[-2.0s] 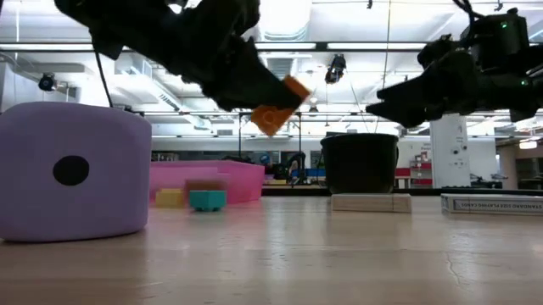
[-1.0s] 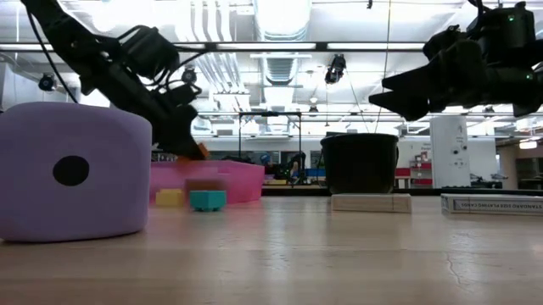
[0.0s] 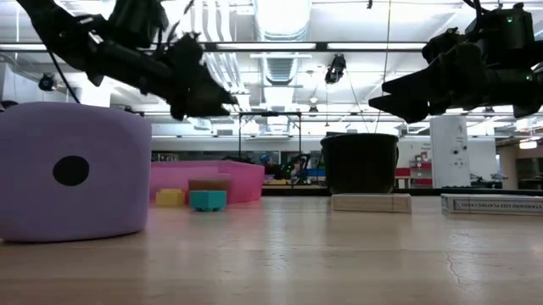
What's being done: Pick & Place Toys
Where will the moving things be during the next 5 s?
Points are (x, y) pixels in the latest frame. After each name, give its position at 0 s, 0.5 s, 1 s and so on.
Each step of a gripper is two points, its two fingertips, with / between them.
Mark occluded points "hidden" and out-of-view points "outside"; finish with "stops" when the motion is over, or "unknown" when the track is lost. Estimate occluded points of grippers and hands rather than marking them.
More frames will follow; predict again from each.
teal toy block: (208, 200) (208, 200) (208, 200) (208, 200) (208, 200) (208, 200) (208, 200) (209, 200) (269, 141) (277, 117) (243, 125)
robot's left gripper: (231, 112)/(238, 101) (224, 120)/(223, 108) (220, 135)/(217, 129) (226, 167)/(216, 171) (214, 182)/(199, 192) (208, 194)/(191, 207) (213, 207)/(197, 220) (210, 208)/(202, 214) (264, 155)/(261, 157) (286, 116)/(286, 112) (254, 125)/(257, 123)

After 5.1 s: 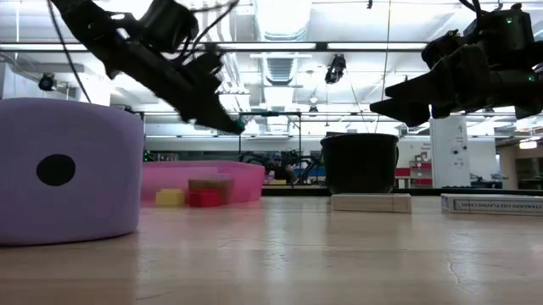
teal toy block: (235, 127) (194, 156) hidden hidden hidden hidden hidden hidden hidden hidden hidden
robot's left gripper: (237, 132)/(241, 131) (191, 160)/(196, 161) (179, 166)/(190, 169) (214, 140)/(228, 133) (224, 125)/(236, 105) (214, 152)/(229, 124) (206, 180)/(228, 167) (201, 188)/(223, 183) (198, 188)/(221, 187) (203, 205)/(222, 209) (206, 203)/(214, 206)

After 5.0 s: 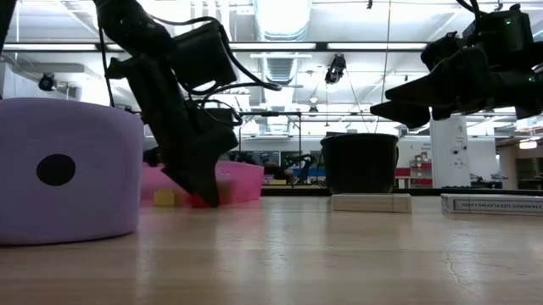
red toy block: (204, 198) (274, 138) (258, 118) (200, 144) hidden hidden hidden hidden hidden hidden hidden
robot's left gripper: (206, 203)/(214, 206) (280, 156)/(286, 153) (269, 120)/(274, 115) (196, 147)/(202, 146) (181, 155)/(197, 156) (206, 131)/(222, 118) (201, 130)/(211, 111) (188, 147)/(200, 134) (177, 157)/(190, 146) (157, 173)/(180, 160) (150, 188)/(172, 182)

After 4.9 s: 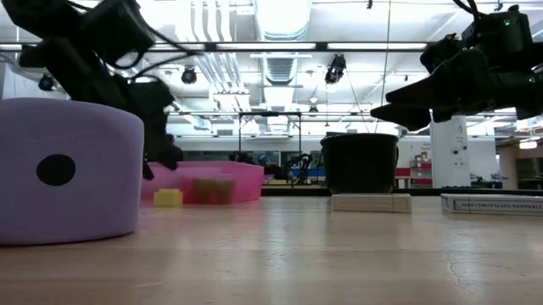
yellow toy block: (168, 198) (168, 198) (168, 198) (181, 190) (224, 160) hidden hidden hidden hidden hidden hidden
robot's left gripper: (154, 178)/(175, 170) (164, 200)/(188, 201) (165, 205)/(185, 210) (171, 204)/(182, 207) (241, 157)/(248, 156) (233, 138)/(239, 137) (196, 159)/(209, 159) (231, 110)/(239, 102) (208, 67)/(204, 53) (174, 83)/(165, 70) (172, 91)/(165, 76)
robot's right gripper: (384, 99)/(370, 113) (384, 99)/(370, 114) (385, 101)/(370, 116) (385, 103)/(370, 117) (385, 103)/(371, 117) (386, 104)/(371, 118) (386, 104)/(371, 119) (385, 110)/(371, 124) (372, 104)/(361, 118) (332, 136)/(326, 147) (307, 124)/(302, 133)

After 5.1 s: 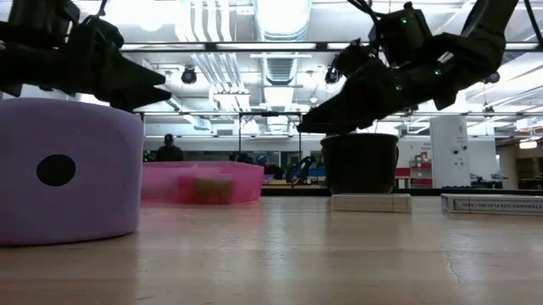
white and red card box: (372, 202) (372, 202) (372, 202) (372, 202) (372, 202) (383, 177) (376, 196) (373, 204) (369, 204) (395, 178) (365, 200)
white and blue card box: (495, 204) (495, 204) (495, 204) (495, 204) (495, 204) (495, 204) (503, 204) stops
robot's left gripper: (172, 95)/(165, 80) (172, 100)/(167, 87) (171, 104)/(167, 89) (174, 111)/(171, 97) (174, 111)/(171, 97) (173, 111)/(171, 97) (173, 113)/(171, 99) stops
robot's right gripper: (303, 120)/(297, 129) (311, 143)/(305, 148) (361, 169)/(354, 167) (391, 176)/(390, 176) (412, 195)/(412, 195) (431, 204)/(430, 204) (436, 207)/(436, 207) (408, 185)/(408, 185) (411, 199)/(411, 199) (428, 209)/(428, 209) (419, 206)/(419, 206)

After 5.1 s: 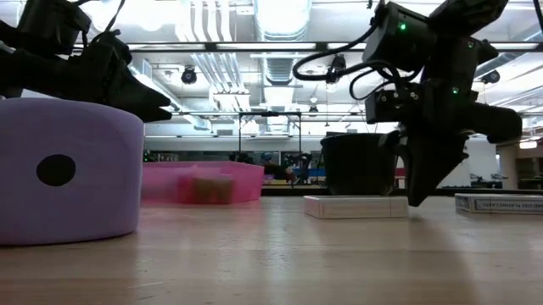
white and red card box: (356, 207) (356, 207) (355, 207) (353, 203) (372, 186) (344, 208) (344, 208) (347, 208) (352, 208) (358, 208) (358, 208)
robot's left gripper: (172, 115)/(170, 103) (172, 115)/(170, 103) (172, 115)/(170, 103) (172, 115)/(170, 103) (172, 116)/(170, 103) (172, 116)/(170, 103) (172, 116)/(170, 103) (172, 116)/(170, 103) (172, 116)/(170, 103) (172, 115)/(170, 103) (174, 109)/(169, 87)
robot's right gripper: (414, 203)/(414, 203) (392, 193)/(392, 193) (384, 188)/(384, 188) (390, 204)/(390, 204) (401, 209)/(401, 209) (381, 194)/(381, 194) (373, 189)/(373, 189) (374, 201)/(374, 201) (384, 204)/(384, 204) (399, 215)/(399, 215) (400, 216)/(400, 216)

